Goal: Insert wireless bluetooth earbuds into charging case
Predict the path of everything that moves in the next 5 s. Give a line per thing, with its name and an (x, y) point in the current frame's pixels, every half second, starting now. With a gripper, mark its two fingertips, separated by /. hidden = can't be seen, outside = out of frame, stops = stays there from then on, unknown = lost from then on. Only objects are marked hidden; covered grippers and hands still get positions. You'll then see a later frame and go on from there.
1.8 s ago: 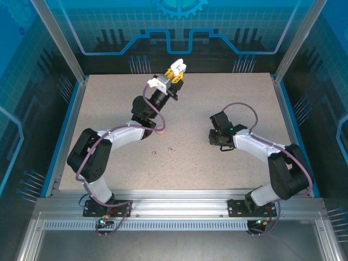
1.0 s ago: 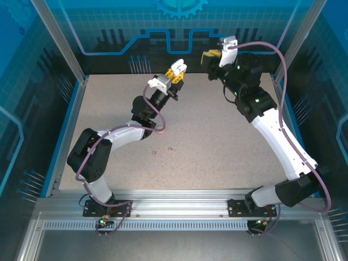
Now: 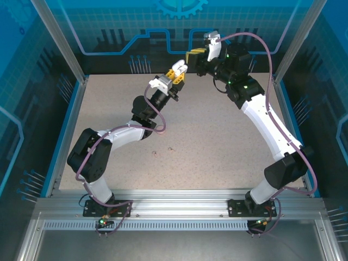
robot's right gripper: (188, 53)/(192, 51) (183, 57)/(187, 54) (183, 60)/(187, 58) (183, 62)/(187, 60) (182, 61)/(186, 59) (183, 63)/(187, 61) (187, 63)/(189, 62) (186, 65)/(189, 63) (185, 66)/(188, 64) (184, 67)/(190, 62) (183, 68)/(191, 62)

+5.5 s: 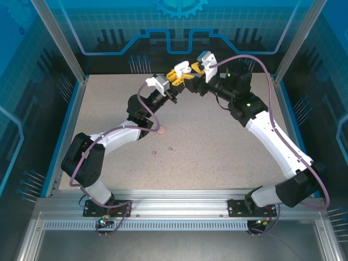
white earbud charging case: (183, 69) (182, 69) (184, 71) (189, 83) (192, 88) (196, 93) (198, 103) (200, 116) (203, 119) (203, 119) hidden
robot's left gripper: (180, 69)/(183, 72) (180, 68)/(183, 71) (181, 70)/(185, 74) (188, 82)/(190, 85) (191, 86)/(194, 89) (195, 90)/(197, 93) (197, 102)/(199, 104) (201, 114)/(203, 113) (202, 117)/(206, 114) (183, 118)/(195, 112) (154, 96)/(170, 91)
robot's right gripper: (184, 74)/(192, 66) (188, 85)/(200, 75) (206, 59)/(219, 57) (198, 52)/(208, 53) (192, 70)/(200, 71) (198, 84)/(208, 84) (227, 99)/(236, 104) (227, 114)/(236, 119) (227, 114)/(236, 119) (226, 113)/(237, 119) (201, 123)/(215, 127)

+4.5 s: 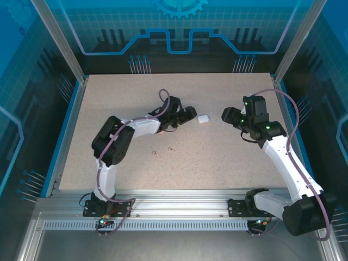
round pink charging case: (160, 130) (160, 130) (160, 130) (160, 130) (160, 130) (160, 130) (160, 130) (167, 130) (188, 134) (213, 139) (220, 140)
robot's left gripper: (183, 118)/(195, 112) (154, 96)/(171, 91) (122, 105)/(137, 95) (106, 108)/(117, 93) (108, 110)/(119, 96) (109, 111)/(119, 97) (109, 111)/(119, 97) (113, 110)/(125, 98) (143, 116)/(158, 108) (176, 124)/(193, 121) (189, 130)/(205, 128)
robot's right gripper: (226, 113)/(237, 119) (202, 123)/(216, 127) (169, 118)/(185, 120) (154, 122)/(169, 123) (156, 127)/(169, 128) (156, 128)/(168, 129) (156, 128)/(167, 129) (162, 130)/(169, 130) (193, 130)/(200, 132) (217, 139)/(224, 142) (219, 136)/(225, 141)

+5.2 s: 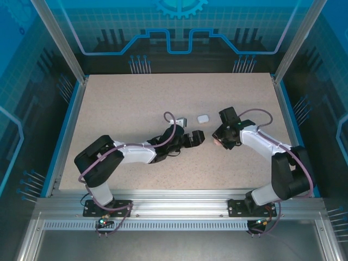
round pink charging case: (218, 141) (215, 144) (213, 144) (212, 143) (212, 143) (212, 143) (212, 142) (212, 142) (211, 141) (210, 141) (208, 141)
robot's left gripper: (188, 135)/(203, 133) (195, 142)/(207, 140) (201, 143)/(210, 142) (205, 143)/(213, 141) (208, 141)/(215, 140) (211, 139)/(215, 139) (212, 138)/(215, 137) (211, 137)/(215, 136) (211, 136)/(214, 135) (212, 136)/(214, 135) (205, 139)/(207, 138)
robot's right gripper: (217, 136)/(222, 142) (214, 140)/(218, 146) (213, 137)/(217, 144) (211, 137)/(214, 144) (211, 136)/(214, 143) (211, 135)/(215, 142) (212, 134)/(215, 141) (212, 133)/(215, 140) (211, 132)/(214, 139) (211, 132)/(215, 140) (222, 125)/(227, 139)

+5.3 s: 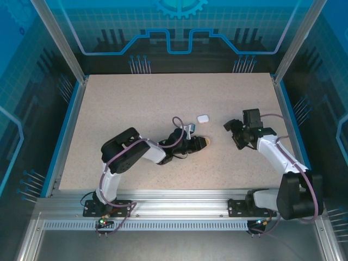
round pink charging case: (206, 141) (205, 140) (204, 137) (204, 136) (204, 134) (202, 132) (198, 126) (198, 124) (198, 124) (197, 123) (196, 122)
robot's left gripper: (206, 141)/(208, 140) (205, 139)/(207, 139) (205, 136)/(206, 137) (204, 135)/(205, 136) (204, 132)/(206, 133) (204, 131)/(205, 131) (196, 126)/(198, 127) (198, 123)/(199, 125) (198, 123)/(200, 125) (197, 123)/(199, 124) (198, 120)/(200, 122)
robot's right gripper: (228, 127)/(234, 140) (222, 128)/(230, 136) (212, 133)/(219, 137) (208, 135)/(215, 139) (210, 138)/(218, 142) (215, 128)/(222, 136) (208, 120)/(213, 136) (197, 113)/(201, 128) (196, 115)/(199, 125) (195, 114)/(198, 125) (194, 114)/(196, 123)

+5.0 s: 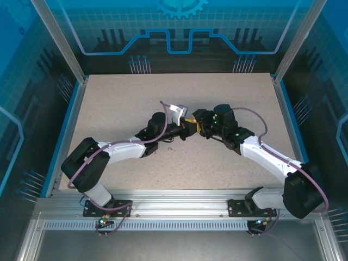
round pink charging case: (196, 122) (197, 122) (197, 123) (197, 123) (197, 122) (198, 125) (199, 127) stops
robot's left gripper: (198, 120)/(200, 122) (197, 121)/(199, 122) (198, 122)/(200, 123) (198, 122)/(200, 123) (197, 120)/(199, 122) (197, 124)/(199, 125) (198, 129)/(200, 130) stops
robot's right gripper: (194, 114)/(196, 123) (194, 115)/(196, 123) (195, 116)/(197, 124) (195, 116)/(197, 124) (208, 106)/(210, 121) (215, 114)/(223, 122) (207, 130)/(215, 131) (203, 130)/(211, 131) (204, 131)/(212, 134) (209, 126)/(216, 127) (201, 126)/(208, 128)

